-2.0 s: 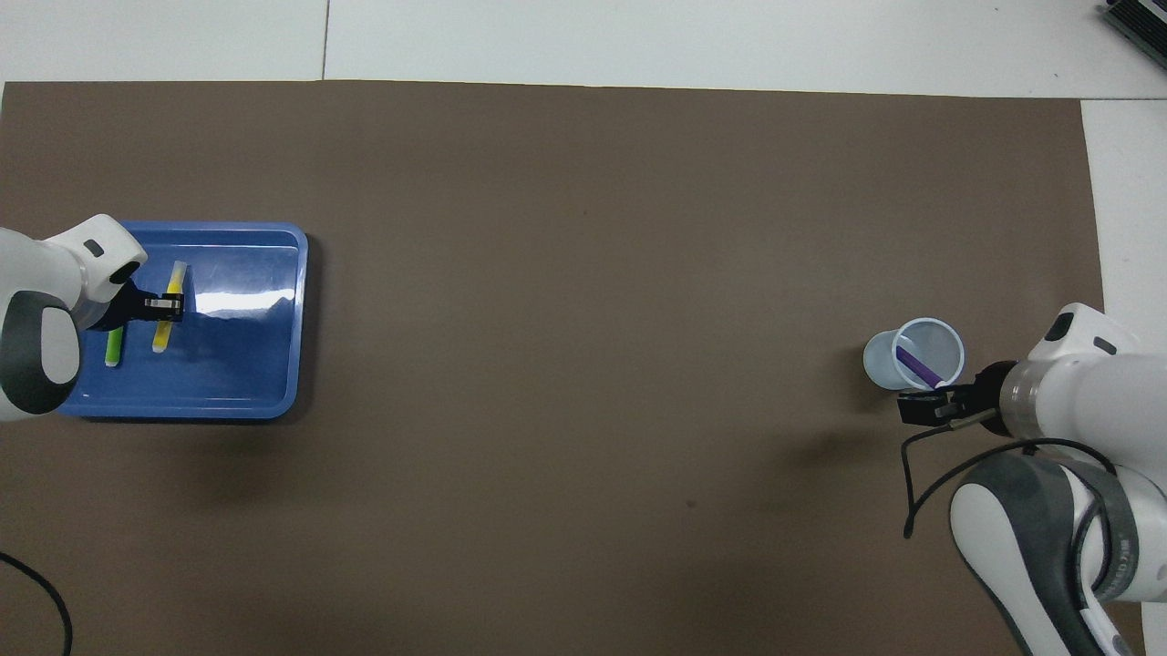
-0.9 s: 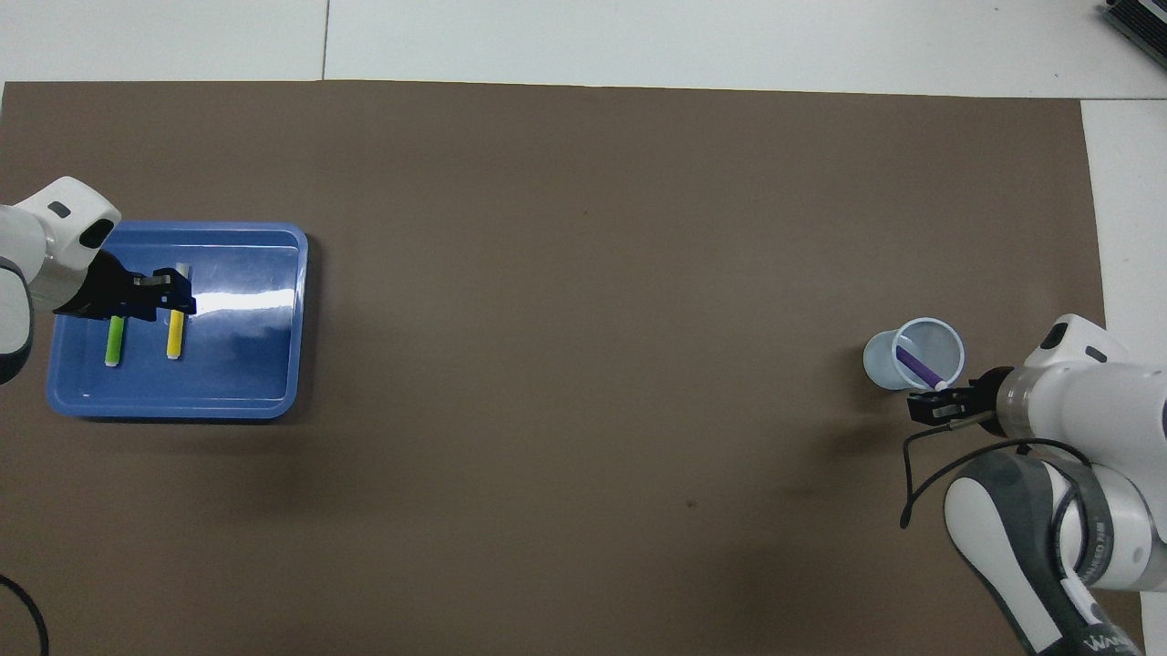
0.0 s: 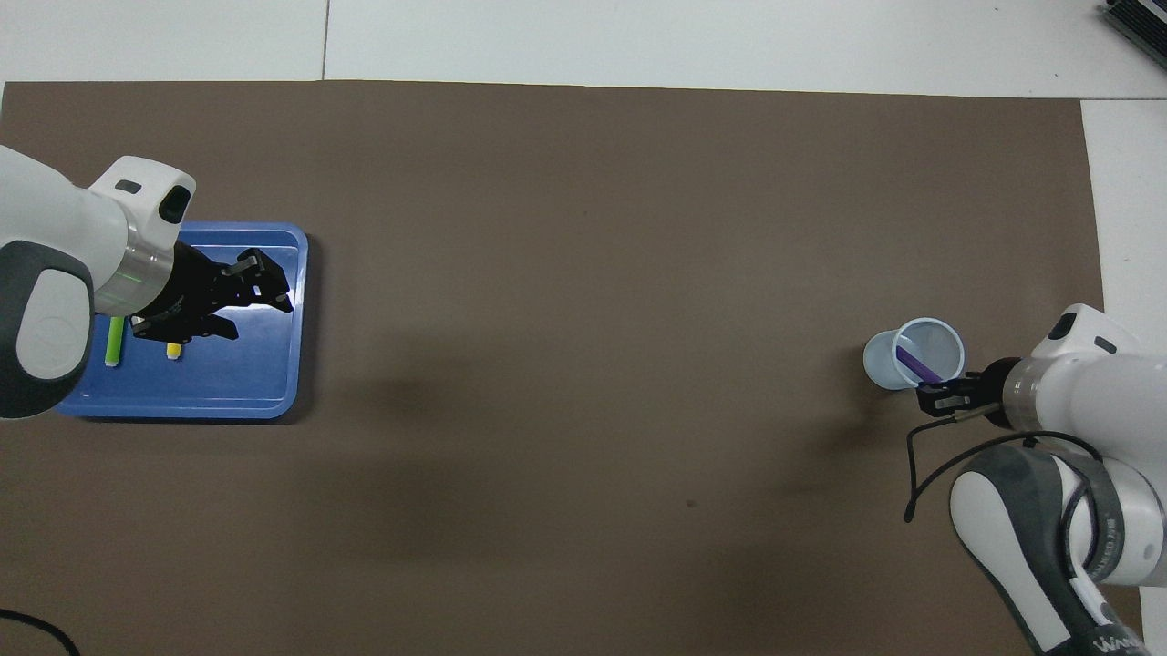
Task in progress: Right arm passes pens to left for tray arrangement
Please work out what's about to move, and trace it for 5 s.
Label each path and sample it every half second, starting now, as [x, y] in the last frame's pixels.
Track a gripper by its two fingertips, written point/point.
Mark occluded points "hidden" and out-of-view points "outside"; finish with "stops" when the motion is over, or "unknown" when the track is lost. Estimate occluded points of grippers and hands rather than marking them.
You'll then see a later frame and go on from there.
purple pen: [915, 364] [915, 364] [915, 364] [915, 364] [915, 364] [918, 362] [930, 358] [949, 359] [933, 366] [838, 381] [750, 399]
robot's left gripper: [284, 301]/[233, 327] [297, 302]/[240, 332] [295, 305]/[237, 335] [298, 306]/[240, 337] [312, 308]/[253, 340] [319, 310]/[259, 343] [330, 312]/[265, 351] [347, 319]/[275, 364] [358, 335]/[286, 387] [390, 341]/[326, 405] [462, 353]/[408, 425]
robot's right gripper: [969, 379]/[925, 389] [968, 372]/[924, 381] [959, 374]/[928, 380] [961, 379]/[924, 386] [955, 383]/[926, 388] [946, 384]/[934, 386] [964, 379]/[951, 382] [1002, 380]/[987, 383] [981, 393]/[967, 397] [888, 406]/[876, 410] [804, 425]/[793, 429]

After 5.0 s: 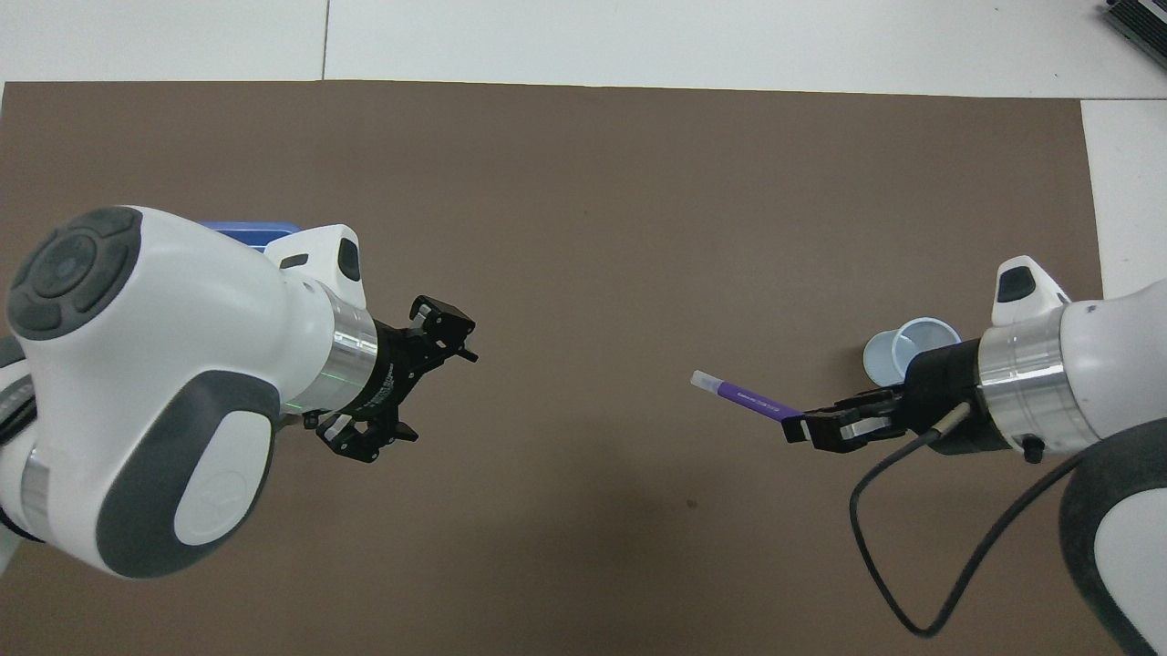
purple pen: [748, 399] [696, 414] [678, 416] [656, 417] [656, 417] [653, 417] [645, 430] [645, 430] [606, 406] [400, 346] [214, 310]
robot's left gripper: [465, 353]/[410, 426] [548, 341]/[513, 427] [650, 354]/[637, 451] [694, 395]/[681, 475] [675, 403]/[659, 482] [672, 409]/[659, 471] [663, 418]/[658, 435] [662, 416]/[658, 434] [632, 407]/[626, 424] [419, 334]/[409, 347] [232, 314]/[219, 322]
robot's right gripper: [801, 425]/[790, 430] [753, 441]/[743, 447] [729, 439]/[720, 447] [708, 442]/[698, 451] [708, 442]/[698, 451] [707, 443]/[698, 451] [700, 451]/[690, 460] [699, 450]/[690, 459] [725, 429]/[688, 462] [755, 418]/[701, 463] [849, 380]/[784, 418]

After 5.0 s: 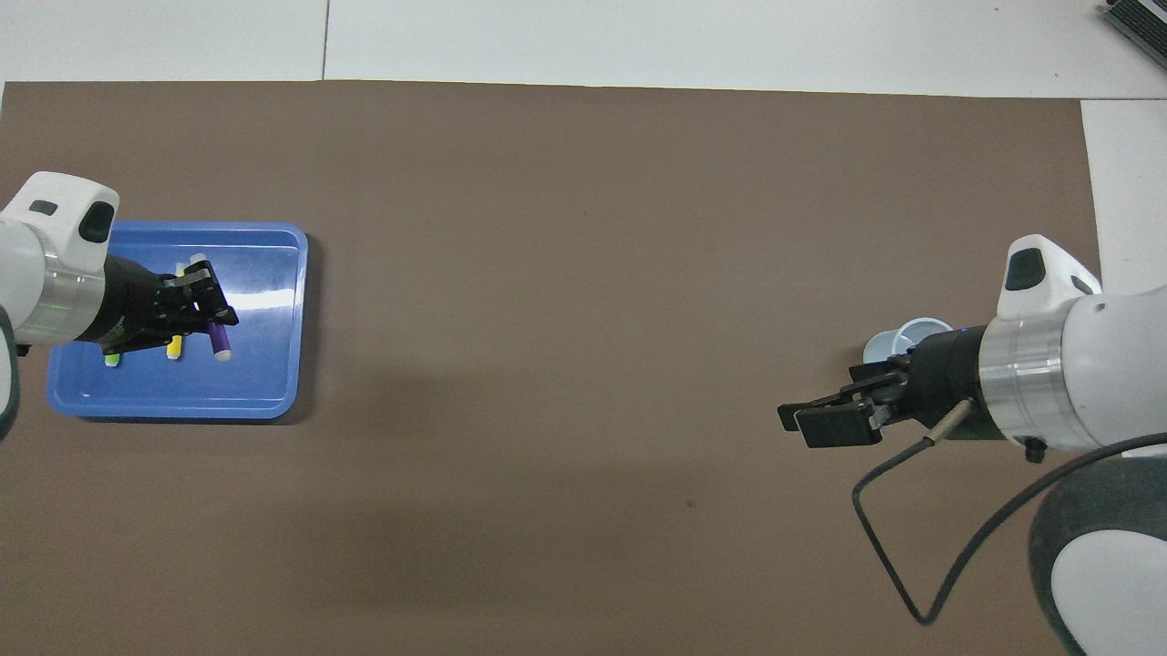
purple pen: [210, 310] [210, 281] [229, 288] [234, 295] [239, 303] [243, 310] stops
robot's left gripper: [229, 314]/[216, 321] [220, 290]/[207, 292] [236, 297]/[224, 296] [240, 318]/[229, 318] [244, 317]/[230, 317] [254, 314]/[191, 317] [160, 306]/[77, 311] [81, 289]/outside [23, 299]/outside [86, 314]/outside [106, 292]/[8, 297]
robot's right gripper: [851, 379]/[786, 417] [932, 359]/[858, 394] [991, 329]/[909, 364] [1092, 314]/[1007, 340] [1124, 312]/[1035, 336] [1115, 319]/[1024, 334] [1087, 323]/[994, 330] stops

